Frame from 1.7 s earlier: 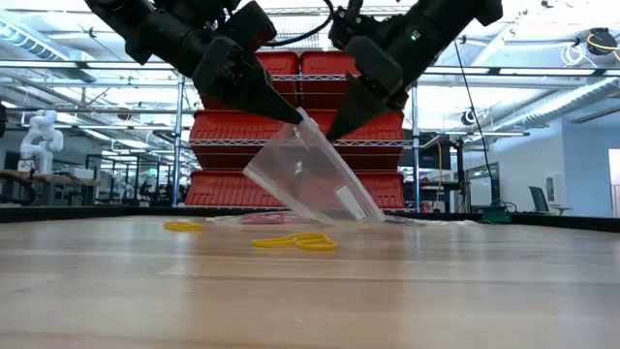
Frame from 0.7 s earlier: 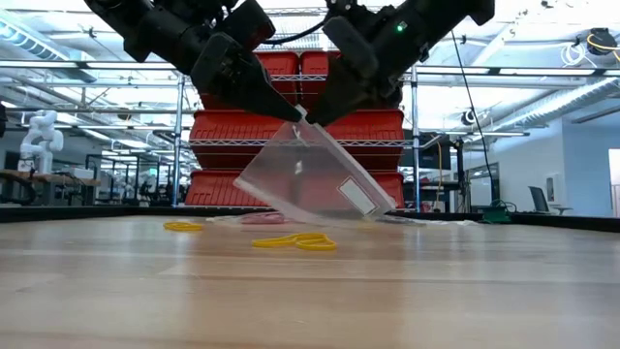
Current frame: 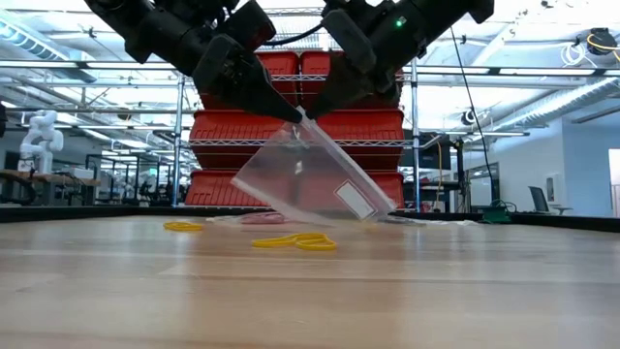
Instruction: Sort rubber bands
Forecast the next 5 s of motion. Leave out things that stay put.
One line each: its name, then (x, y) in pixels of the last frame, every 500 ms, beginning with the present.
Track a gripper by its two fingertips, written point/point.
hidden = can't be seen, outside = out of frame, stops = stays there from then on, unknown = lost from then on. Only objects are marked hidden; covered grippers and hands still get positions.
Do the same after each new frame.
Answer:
clear plastic zip bag: (312, 174) (310, 167) (308, 162) (309, 161) (312, 161) (319, 160) (319, 157) (310, 155) (304, 154) (303, 154) (298, 153)
robot's left gripper: (299, 116)/(299, 116) (298, 100)/(298, 100) (292, 98)/(292, 98) (292, 95)/(292, 95) (294, 93)/(294, 93) (294, 94)/(294, 94) (288, 84)/(288, 84) (283, 87)/(283, 87) stops
robot's right gripper: (308, 117)/(308, 117) (335, 137)/(335, 137) (312, 100)/(316, 101) (304, 104)/(312, 107) (305, 108)/(306, 108) (337, 126)/(337, 126) (370, 137)/(371, 138) (388, 143)/(389, 144) (345, 88)/(348, 91) (322, 92)/(322, 92) (323, 112)/(323, 112)

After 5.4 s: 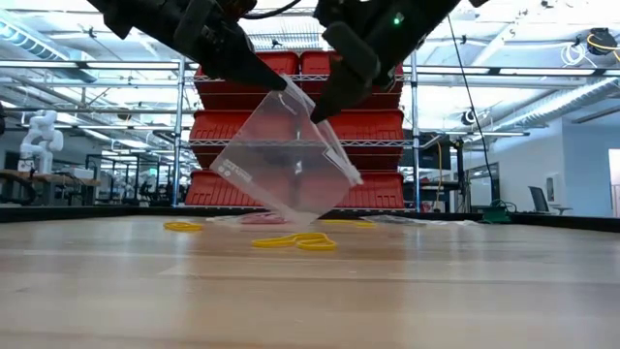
clear plastic zip bag: (288, 155) (293, 155) (297, 146) (291, 149) (284, 147) (272, 145) (265, 142) (261, 137) (257, 131) (265, 136) (292, 139)
robot's left gripper: (283, 85)/(283, 85) (283, 86)/(283, 86) (285, 82)/(285, 82) (284, 79)/(284, 79) (282, 75)/(282, 75) (297, 77)/(297, 77) (294, 77)/(294, 77) (295, 67)/(295, 67) (296, 65)/(295, 65) (293, 72)/(293, 72) (288, 79)/(288, 79)
robot's right gripper: (312, 119)/(312, 119) (320, 112)/(320, 112) (292, 120)/(292, 120) (275, 119)/(275, 119) (287, 129)/(287, 129) (266, 119)/(270, 121) (262, 127)/(274, 135) (258, 107)/(271, 117) (250, 132)/(255, 136) (251, 112)/(262, 126) (284, 79)/(297, 99)

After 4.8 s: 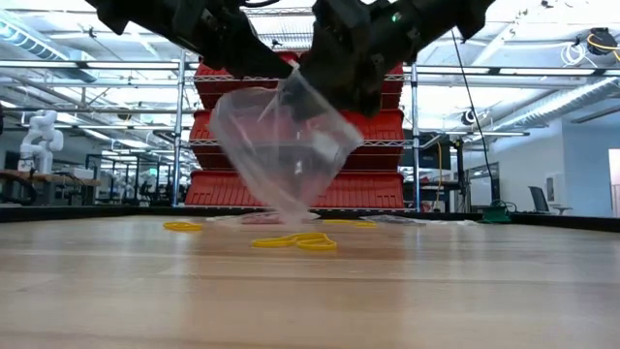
clear plastic zip bag: (286, 139) (301, 139) (287, 139) (273, 139) (265, 138) stops
yellow rubber band: (350, 222) (350, 222) (350, 222) (350, 222) (350, 222) (362, 223) (406, 224) (410, 217) (426, 214) (431, 216) (409, 217)
robot's left gripper: (293, 73)/(293, 73) (284, 77)/(284, 77) (282, 83)/(282, 83) (245, 70)/(245, 70) stops
robot's right gripper: (278, 101)/(291, 117) (319, 67)/(330, 85) (380, 145)/(396, 143) (359, 189)/(377, 190) (357, 234)/(375, 233) (365, 238)/(366, 238) (426, 223)/(426, 223) (427, 204)/(427, 204) (408, 208)/(408, 208) (436, 212)/(435, 212) (390, 218)/(388, 216)

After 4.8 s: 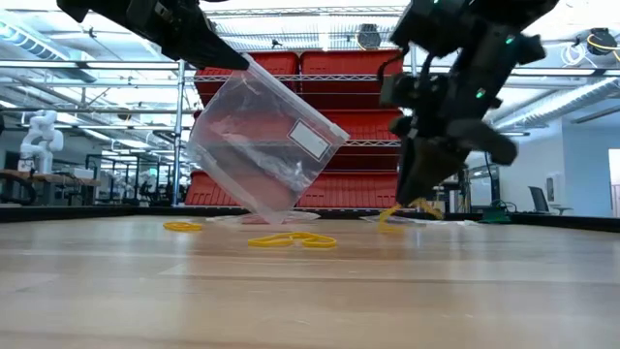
yellow rubber band: (409, 214) (408, 222) (408, 229) (408, 232) (410, 232) (419, 234) (418, 234) (418, 234) (418, 233) (419, 230) (391, 192)
robot's right gripper: (400, 203)/(400, 203) (386, 220)/(380, 211) (376, 218)/(371, 213) (362, 214)/(362, 214) (391, 231)/(391, 231) (429, 230)/(428, 230) (401, 211)/(405, 214) (399, 235)/(406, 237) (405, 244)/(411, 243) (410, 255)/(410, 254) (391, 179)/(391, 179)

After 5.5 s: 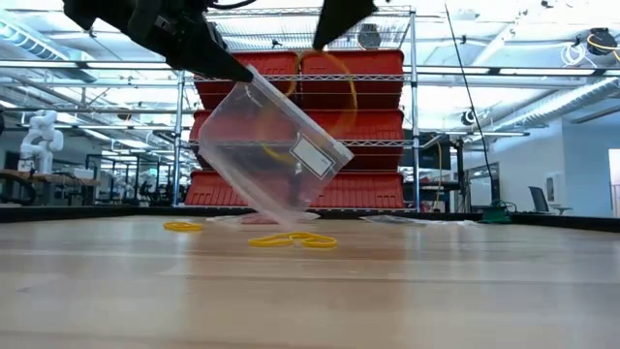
clear plastic zip bag: (272, 147) (278, 145) (279, 142) (280, 141) (281, 140) (281, 140) (281, 140) (278, 139) (277, 139) (279, 136) (284, 139)
yellow rubber band: (312, 107) (307, 51) (311, 38) (312, 44) (314, 57) (310, 76) (306, 102) (281, 112) (297, 104) (303, 127) (321, 137)
robot's left gripper: (250, 78)/(250, 78) (254, 75)/(254, 75) (257, 70)/(257, 70) (258, 66)/(258, 66) stops
robot's right gripper: (316, 46)/(316, 46) outside outside outside (308, 1)/(308, 1) (306, 37)/(306, 37) (294, 78)/(294, 78) (273, 102)/(273, 102) (266, 100)/(267, 100) (278, 60)/(281, 64) (341, 16)/(342, 18)

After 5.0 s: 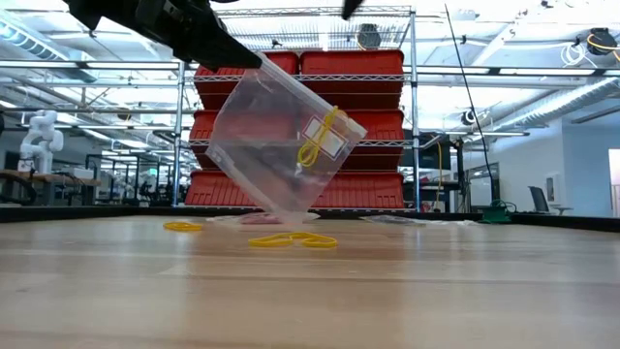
clear plastic zip bag: (284, 139) (284, 139) (285, 139) (285, 138) (273, 132) (270, 132) (280, 137) (292, 142) (304, 155) stops
yellow rubber band: (321, 137) (325, 141) (327, 142) (327, 140) (317, 116) (313, 114) (322, 135) (333, 146) (345, 166) stops
robot's left gripper: (259, 64)/(259, 64) (259, 64)/(259, 64) (260, 63)/(260, 63) (261, 61)/(261, 61) (261, 62)/(261, 62) (261, 60)/(261, 60) (261, 60)/(261, 60) (262, 65)/(262, 65) (282, 89)/(282, 89) stops
robot's right gripper: (341, 16)/(342, 18) (414, 103)/(414, 103) (379, 152)/(383, 157) (327, 144)/(353, 166) (310, 141)/(311, 142) (301, 121)/(301, 121) (322, 138)/(336, 143) (439, 123)/(448, 125) (410, 186)/(414, 188) (364, 146)/(373, 154) (346, 167)/(361, 177)

